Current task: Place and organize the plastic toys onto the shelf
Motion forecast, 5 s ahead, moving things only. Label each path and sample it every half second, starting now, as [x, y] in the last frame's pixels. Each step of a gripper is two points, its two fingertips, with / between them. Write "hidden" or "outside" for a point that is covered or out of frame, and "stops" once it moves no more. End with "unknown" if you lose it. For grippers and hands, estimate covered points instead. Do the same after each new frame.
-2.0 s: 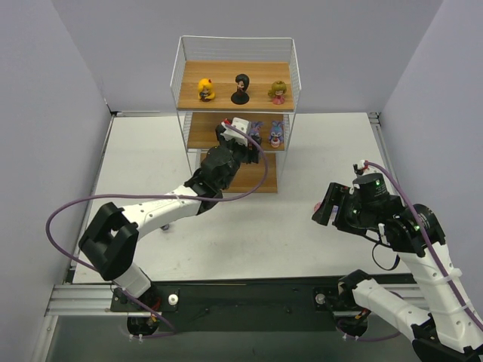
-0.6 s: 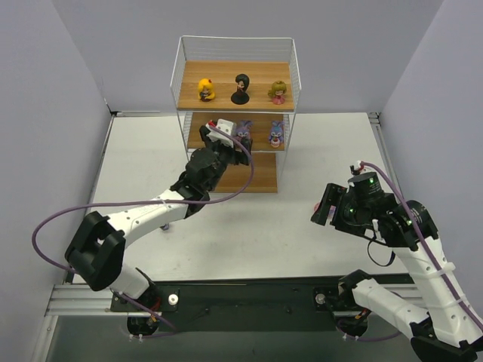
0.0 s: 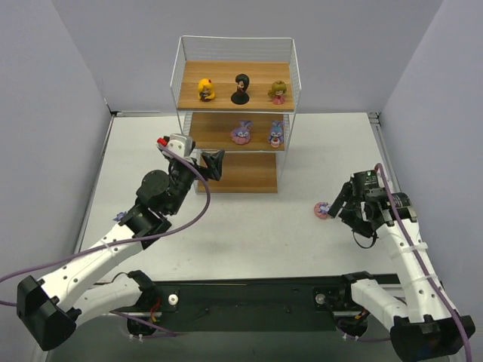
purple bunny toy with pink donut base: [325, 210] [325, 210] [312, 209] [286, 207] [263, 231] [258, 230] [257, 232] [245, 217] [228, 182] [211, 148] [210, 136]
robot's left gripper: [194, 143]/[223, 149] [200, 175]/[225, 182] [207, 184]/[230, 192] [230, 195]/[245, 211] [258, 208]/[266, 230] [262, 220]/[270, 240] [264, 224]/[268, 234] [243, 207]/[252, 215] [204, 165]/[216, 166] [202, 142]/[215, 142] [203, 130]/[215, 128]
robot's right gripper: [332, 216]/[350, 227] [337, 205]/[345, 213] [330, 205]/[331, 205] [300, 202]/[301, 202] [276, 223]/[277, 223] [267, 224]/[268, 224] [267, 223]/[268, 223] [271, 201]/[293, 202] [289, 196]/[309, 201] [295, 200]/[315, 205] [295, 204]/[314, 209]

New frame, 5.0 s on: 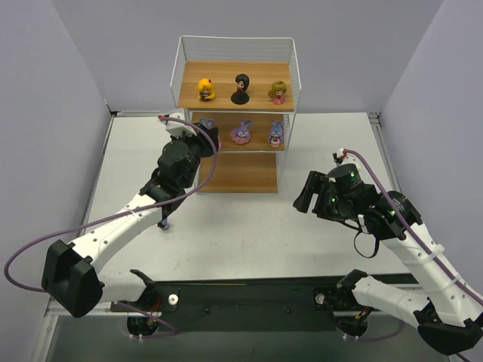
robot's left gripper: [204, 129]/[216, 127] [207, 127]/[218, 125] [207, 127]/[219, 125] [207, 125]/[220, 122] [203, 125]/[224, 122] [195, 119]/[216, 114] [205, 136]/[212, 134] [224, 145]/[225, 145] [225, 147]/[226, 147] [215, 141]/[215, 141] [208, 139]/[208, 139]

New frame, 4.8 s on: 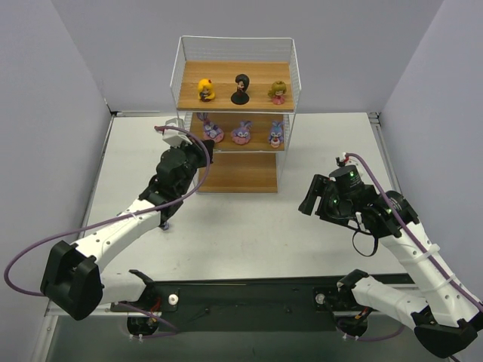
robot's left gripper: [211, 141]/[212, 140] [203, 138]/[204, 138] [204, 137]/[204, 137] [199, 133]/[203, 132] [205, 137]/[214, 135] [207, 135]/[221, 131] [206, 132]/[225, 127] [209, 132]/[216, 129] [209, 131]/[210, 130] [195, 131]/[198, 131] [168, 173]/[190, 168]
robot's right gripper: [300, 209]/[318, 214] [300, 209]/[318, 214] [300, 209]/[318, 214] [299, 209]/[317, 214] [297, 209]/[316, 214] [299, 208]/[318, 214] [302, 207]/[320, 212] [303, 206]/[322, 212] [301, 205]/[319, 210] [283, 196]/[301, 196] [241, 173]/[263, 161]

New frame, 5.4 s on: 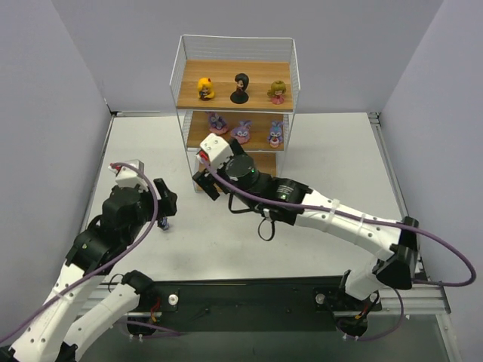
robot's left gripper: [149, 198]/[176, 194] [148, 212]/[173, 209] [145, 211]/[171, 208] [144, 211]/[170, 208] [142, 211]/[168, 207] [141, 211]/[167, 207] [140, 211]/[166, 207] stops
robot's right gripper: [205, 176]/[224, 157] [197, 153]/[215, 137] [203, 145]/[221, 132] [200, 144]/[218, 131] [201, 134]/[220, 124] [203, 127]/[221, 120] [205, 126]/[221, 120] [212, 122]/[215, 121] [208, 127]/[211, 126] [207, 130]/[212, 129] [202, 139]/[221, 134]

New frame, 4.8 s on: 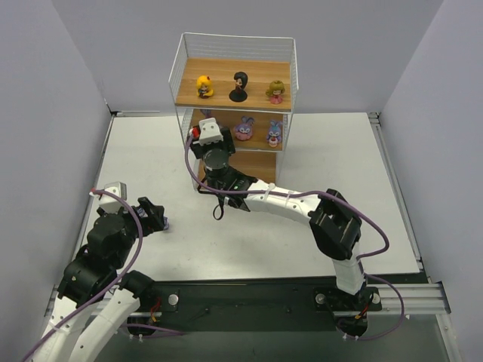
robot's left gripper: [137, 211]/[163, 206] [136, 212]/[162, 206] [137, 212]/[163, 207] [136, 212]/[164, 207] [135, 211]/[163, 205] [110, 208]/[140, 199] [116, 207]/[147, 203] [120, 207]/[151, 205] [122, 207]/[153, 205] [124, 207]/[154, 206] [126, 209]/[156, 207]
robot's right gripper: [202, 134]/[219, 130] [207, 138]/[228, 132] [239, 137]/[239, 137] [256, 157]/[263, 156] [240, 202]/[262, 199] [172, 240]/[188, 226] [174, 229]/[183, 215] [163, 231]/[169, 215] [161, 229]/[166, 214] [156, 230]/[163, 215] [159, 225]/[163, 218]

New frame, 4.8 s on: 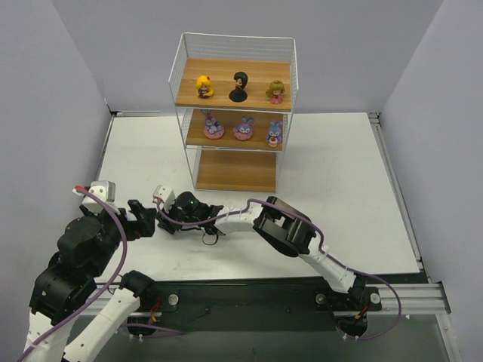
robot's left gripper: [126, 209]/[156, 207] [129, 210]/[159, 208] [143, 212]/[170, 211] [143, 213]/[170, 211] [137, 212]/[164, 209] stops
robot's right gripper: [158, 225]/[161, 217] [178, 223]/[184, 217] [206, 202]/[214, 198] [203, 179]/[211, 176] [199, 177]/[207, 176] [202, 180]/[210, 179] [202, 179]/[210, 178] [200, 177]/[208, 176] [202, 178]/[211, 177] [200, 178]/[214, 177] [199, 183]/[214, 180]

